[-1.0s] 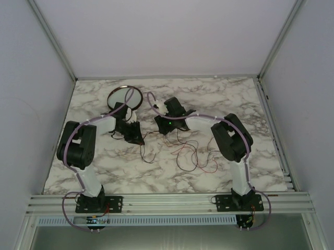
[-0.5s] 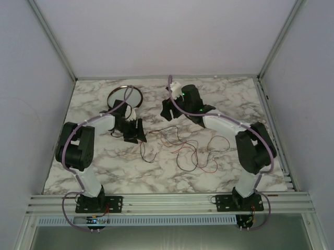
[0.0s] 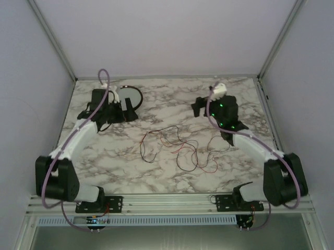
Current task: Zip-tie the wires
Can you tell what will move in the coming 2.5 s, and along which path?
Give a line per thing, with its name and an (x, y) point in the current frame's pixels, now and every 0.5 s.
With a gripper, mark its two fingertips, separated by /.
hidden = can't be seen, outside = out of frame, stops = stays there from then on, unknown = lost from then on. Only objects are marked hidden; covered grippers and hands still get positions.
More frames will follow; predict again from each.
robot's left gripper: (123, 119)/(138, 117) (104, 118)/(121, 113) (100, 118)/(117, 114) (99, 128)/(117, 126) (98, 128)/(115, 125) (97, 127)/(115, 124)
robot's right gripper: (192, 104)/(209, 99) (233, 118)/(252, 122) (235, 129)/(254, 133) (235, 118)/(254, 122) stops

